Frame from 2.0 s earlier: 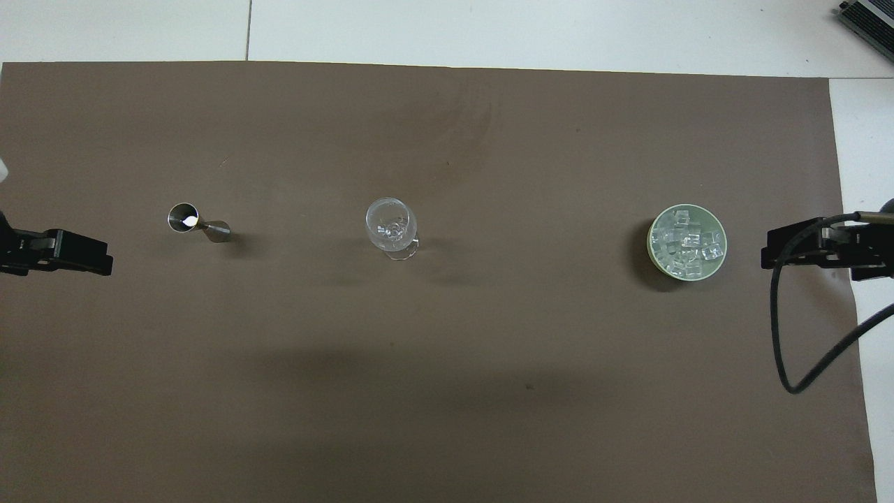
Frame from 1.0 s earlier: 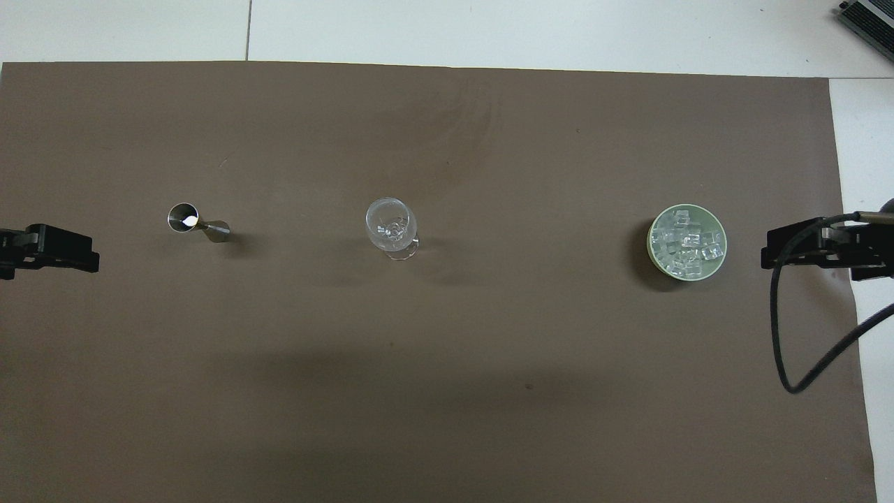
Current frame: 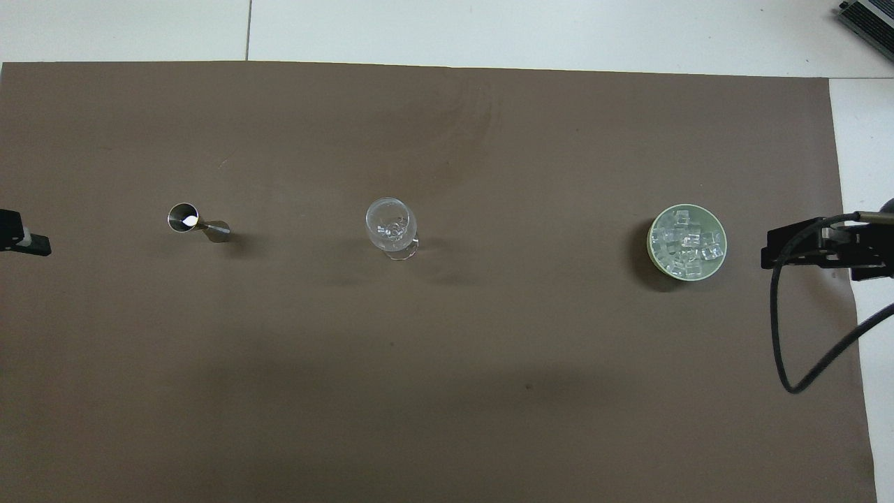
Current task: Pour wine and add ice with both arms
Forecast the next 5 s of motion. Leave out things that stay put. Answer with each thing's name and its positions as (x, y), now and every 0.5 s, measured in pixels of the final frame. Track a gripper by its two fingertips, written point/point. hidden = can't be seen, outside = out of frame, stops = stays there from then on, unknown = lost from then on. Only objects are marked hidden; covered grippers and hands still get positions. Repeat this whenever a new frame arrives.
robot's left gripper: (42, 247)/outside (40, 229)/(2, 284) (55, 203)/(33, 260) (71, 194)/(54, 255) (91, 188)/(80, 252) (100, 203)/(96, 262) (118, 197)/(115, 254) (126, 197)/(123, 252) (145, 202)/(142, 254) (162, 196)/(161, 246) (186, 194)/(185, 243)

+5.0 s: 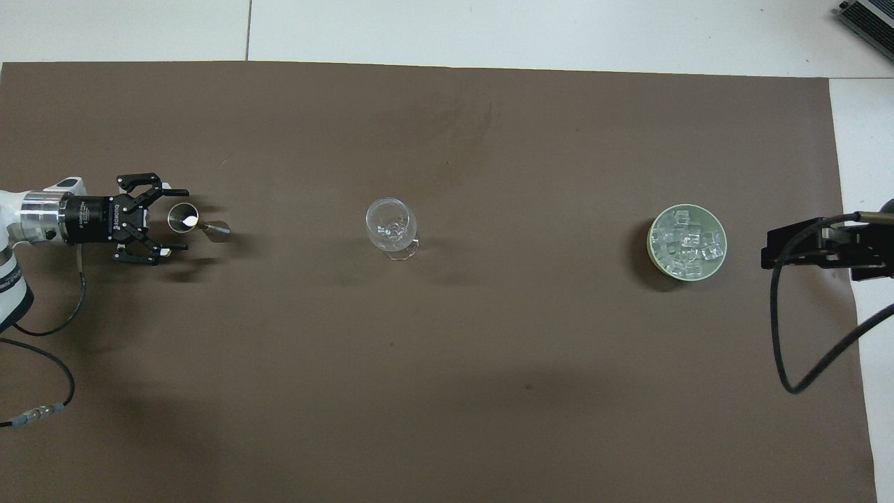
robot's left gripper: (186, 194)/(185, 244) (196, 194)/(196, 243) (199, 194)/(199, 243) (204, 198)/(203, 247) (205, 199)/(203, 248) (206, 201)/(205, 245) (206, 203)/(206, 243) (208, 206)/(207, 241) stops

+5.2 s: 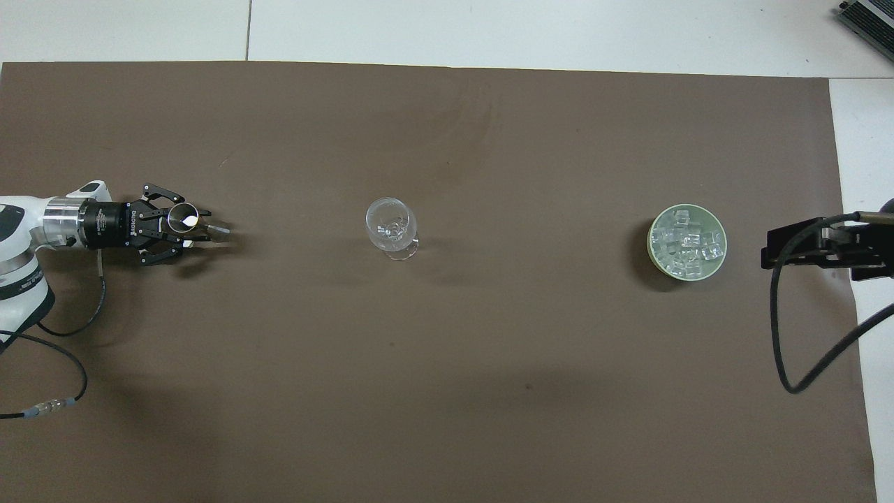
steel jigger: (196, 222) (196, 222) (196, 223) (197, 225) (197, 224) (195, 217) (192, 202) (190, 186) (206, 175) (225, 180) (245, 182)
robot's left gripper: (208, 214)/(207, 237) (208, 215)/(208, 236) (208, 217)/(208, 234) (208, 221)/(208, 232) (208, 220)/(208, 232) (207, 215)/(206, 226) (204, 200)/(204, 212) (202, 182)/(202, 194) (218, 174)/(218, 186) (240, 180)/(240, 192) (252, 180)/(252, 193)

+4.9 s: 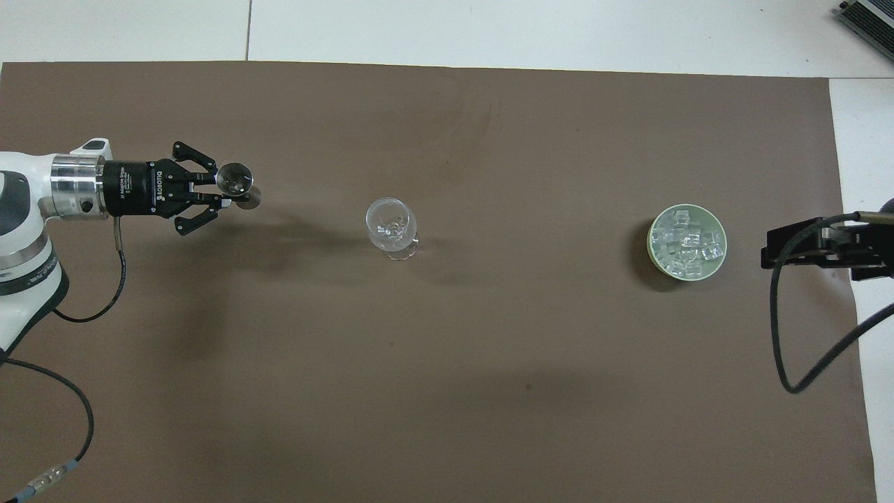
steel jigger: (237, 184) (260, 182) (274, 189) (291, 189) (310, 191) (327, 196) (333, 199) (344, 206) (344, 205) (344, 205) (352, 208)
robot's left gripper: (247, 182)/(247, 195) (272, 179)/(274, 192) (274, 186)/(278, 199) (288, 185)/(293, 198) (307, 188)/(314, 200) (319, 190)/(325, 201) (325, 194)/(332, 206) (336, 197)/(342, 209) (332, 196)/(338, 208) (331, 195)/(337, 207) (339, 198)/(345, 210)

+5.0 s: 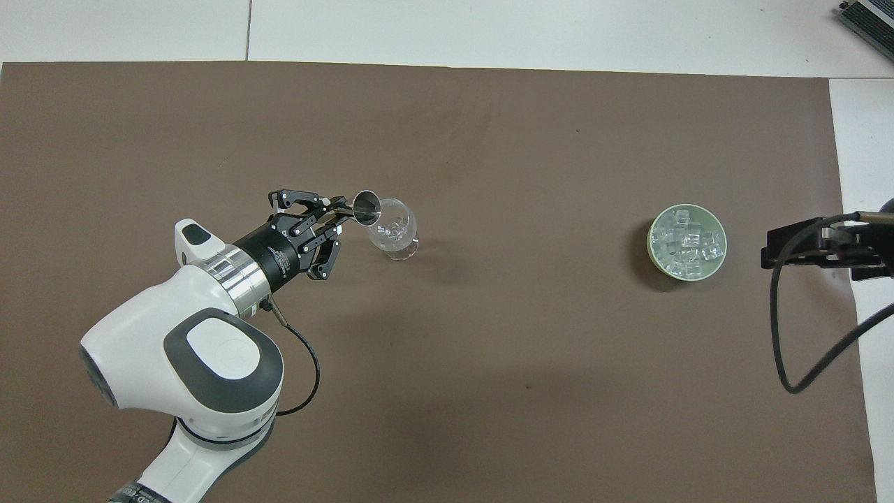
robot's left gripper: (339, 197)/(345, 210) (340, 192)/(346, 204) (338, 190)/(343, 203) (340, 189)/(344, 201) (341, 187)/(345, 199) (340, 185)/(344, 197) (339, 184)/(341, 196) (343, 184)/(345, 196) (342, 183)/(343, 194) (343, 178)/(343, 190) (342, 176)/(341, 187)

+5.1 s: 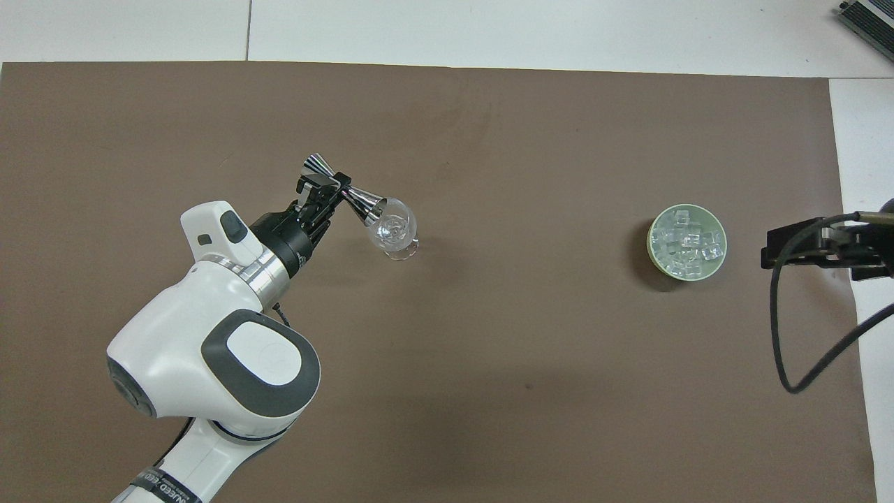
steel jigger: (348, 191) (355, 187) (358, 184) (359, 183) (333, 173) (268, 177) (195, 192) (139, 225) (139, 227) (149, 232) (162, 239)
robot's left gripper: (343, 176)/(341, 186) (353, 172)/(349, 181) (358, 171)/(352, 179) (359, 170)/(353, 177) (342, 161)/(338, 170) (254, 148)/(255, 160) (192, 177)/(197, 191) (150, 215)/(154, 229) (151, 221)/(154, 233) (163, 230)/(165, 241) (177, 238)/(178, 249)

